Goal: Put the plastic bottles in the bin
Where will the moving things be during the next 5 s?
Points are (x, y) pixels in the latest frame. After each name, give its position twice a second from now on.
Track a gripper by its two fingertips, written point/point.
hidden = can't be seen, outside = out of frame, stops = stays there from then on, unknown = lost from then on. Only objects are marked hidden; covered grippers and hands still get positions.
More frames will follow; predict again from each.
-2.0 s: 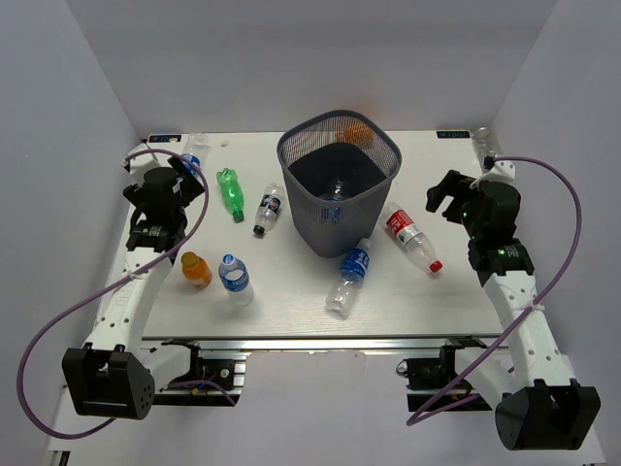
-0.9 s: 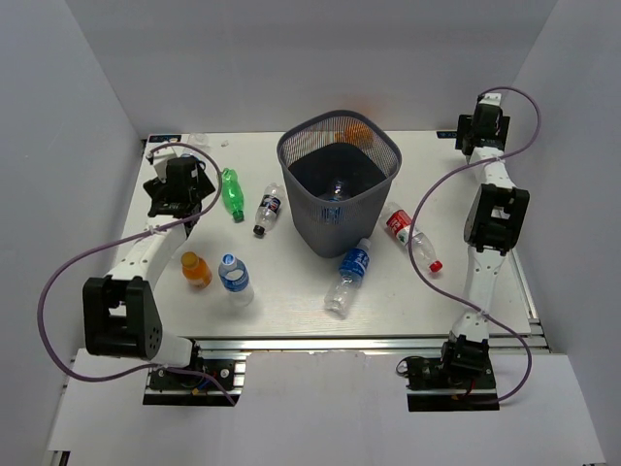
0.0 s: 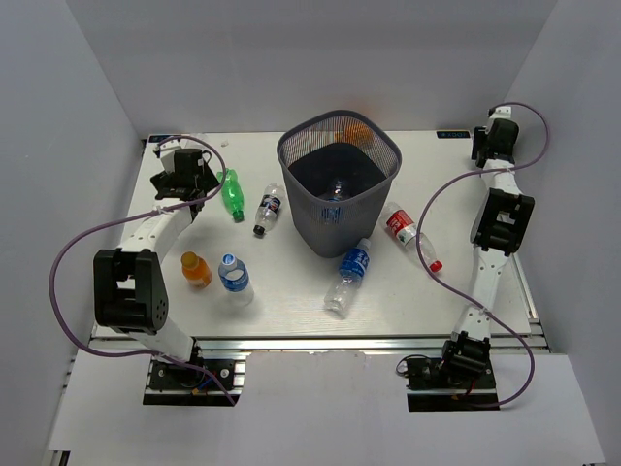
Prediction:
clear jar with silver lid: hidden hidden (483, 97) (393, 61) (363, 122) (348, 178) (345, 191) (345, 191) (345, 191) (346, 191) (354, 191)
red-label bottle with red cap: (410, 237) (410, 237) (410, 237) (410, 237) (410, 237) (410, 237) (410, 237) (411, 236) (423, 201) (397, 92) (331, 172)
robot's left gripper: (177, 196)/(204, 180) (176, 197)/(202, 181) (175, 193)/(202, 177) (170, 190)/(198, 172) (172, 198)/(200, 181) (174, 197)/(202, 180) (183, 191)/(210, 175) (184, 195)/(212, 180) (188, 194)/(216, 181) (189, 193)/(217, 180) (202, 188)/(229, 179)
robot's right gripper: (482, 151)/(502, 152) (484, 151)/(503, 151) (482, 110)/(501, 110) (404, 72)/(425, 61) (362, 141)/(376, 129) (368, 132)/(393, 114) (427, 155)/(460, 155) (406, 237)/(432, 234) (411, 222)/(430, 221) (386, 102)/(409, 89) (335, 141)/(358, 123)

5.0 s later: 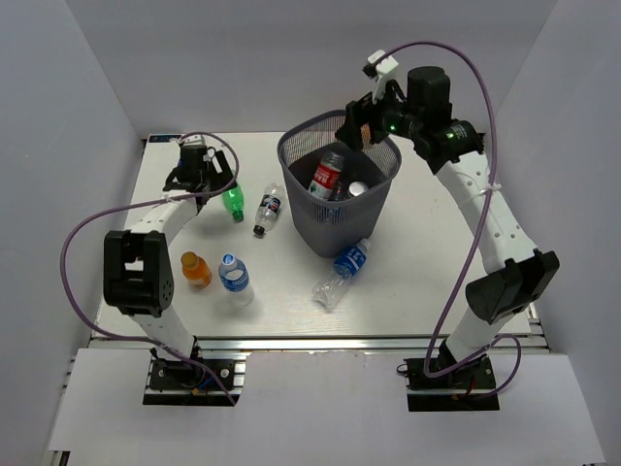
green bottle: (232, 194) (231, 194) (231, 162) (269, 131) (332, 163) hidden hidden hidden hidden hidden hidden
blue-label water bottle: (342, 275) (342, 275) (342, 275) (342, 275) (342, 275) (342, 275) (351, 278) (413, 203) (366, 147) (332, 154) (321, 178)
robot's left gripper: (204, 190)/(231, 181) (216, 197)/(240, 187) (217, 180)/(235, 173) (266, 101)/(287, 106) (316, 120)/(343, 135) (207, 120)/(240, 112) (163, 167)/(191, 148) (187, 169)/(214, 155) (228, 189)/(253, 182) (250, 196)/(275, 195) (259, 201)/(280, 201)
robot's right gripper: (336, 133)/(360, 115) (403, 108)/(435, 101) (428, 168)/(457, 174) (425, 219)/(452, 229) (381, 268)/(406, 267) (347, 274)/(374, 277) (339, 269)/(359, 278) (402, 213)/(419, 221) (362, 83)/(388, 84) (356, 100)/(388, 100) (429, 127)/(455, 136)

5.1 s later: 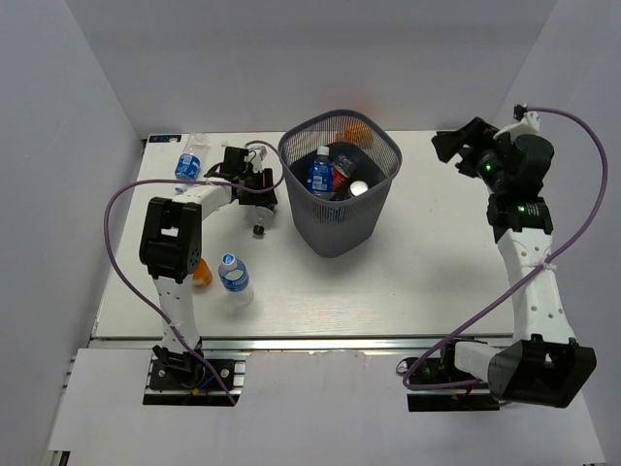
small bottle with black cap: (265, 208) (253, 158) (304, 113) hidden hidden hidden hidden hidden hidden hidden hidden
blue-label bottle with blue-white cap: (236, 281) (236, 281) (236, 281) (236, 281) (236, 281) (236, 281) (234, 277) (288, 187) (342, 116) (357, 159) (358, 160)
robot's left gripper: (261, 202)/(278, 202) (247, 153)/(265, 153) (299, 94)/(319, 102) (304, 111)/(336, 122) (200, 160)/(230, 149) (181, 198)/(208, 180) (175, 210)/(201, 190) (172, 238)/(195, 215) (170, 257)/(190, 233) (171, 268)/(193, 244) (184, 274)/(201, 257)
robot's right gripper: (435, 137)/(459, 148) (439, 153)/(462, 164) (435, 164)/(458, 173) (409, 192)/(434, 181) (313, 275)/(320, 243) (239, 286)/(242, 256) (224, 289)/(225, 262) (236, 237)/(240, 212) (331, 115)/(348, 97) (348, 128)/(376, 113) (428, 127)/(459, 126)

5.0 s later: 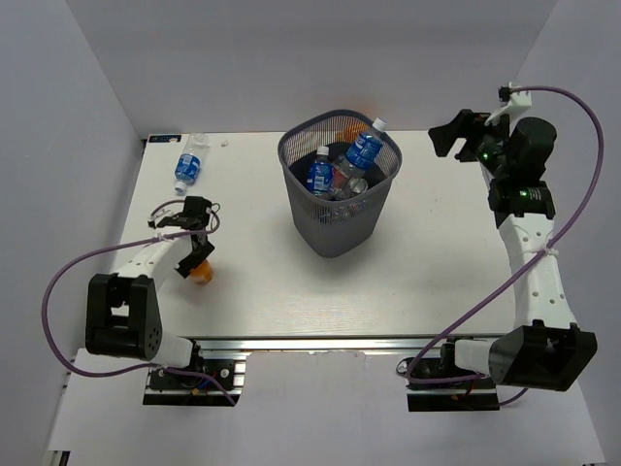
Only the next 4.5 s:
blue-label bottle with blue-white cap: (358, 159) (358, 159) (358, 158) (347, 151) (341, 155) stops
orange juice bottle: (198, 267) (220, 177) (334, 141) (327, 201) (327, 206) (329, 207) stops
blue-label water bottle: (191, 162) hidden (190, 162) (191, 163) (193, 160) (196, 150) (200, 140) (303, 124) (334, 166) (340, 188)
robot's left gripper: (186, 273)/(201, 258) (207, 185)/(226, 170) (316, 127)/(348, 132) (222, 92)/(257, 88) (172, 134)/(202, 134) (177, 164)/(203, 164) (193, 149)/(212, 149) (305, 94)/(325, 116) (303, 110)/(329, 133) (155, 171)/(183, 154)
robot's right gripper: (430, 129)/(460, 129) (450, 156)/(479, 161) (457, 163)/(488, 169) (458, 164)/(488, 171) (454, 169)/(483, 177) (451, 170)/(478, 178) (451, 168)/(478, 177) (447, 178)/(474, 186) (450, 178)/(477, 186) (469, 184)/(495, 201)

